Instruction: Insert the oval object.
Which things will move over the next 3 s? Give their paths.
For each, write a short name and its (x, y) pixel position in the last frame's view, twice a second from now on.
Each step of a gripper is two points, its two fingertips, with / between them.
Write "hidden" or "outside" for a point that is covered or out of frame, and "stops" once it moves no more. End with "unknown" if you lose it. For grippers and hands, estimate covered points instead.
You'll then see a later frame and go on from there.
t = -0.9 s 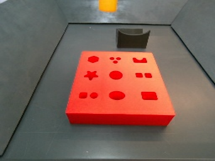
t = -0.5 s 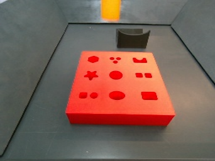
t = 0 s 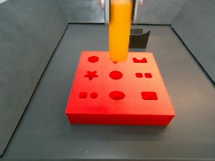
orange oval peg: (120, 30) (120, 61) (125, 68) (121, 76) (117, 79) (118, 82) (119, 88)
gripper: (131, 19)/(108, 21) (130, 51)/(109, 54) (134, 60)/(115, 63) (128, 68)/(110, 70) (127, 72)/(109, 74) (126, 77)/(108, 79) (129, 88)/(112, 90)

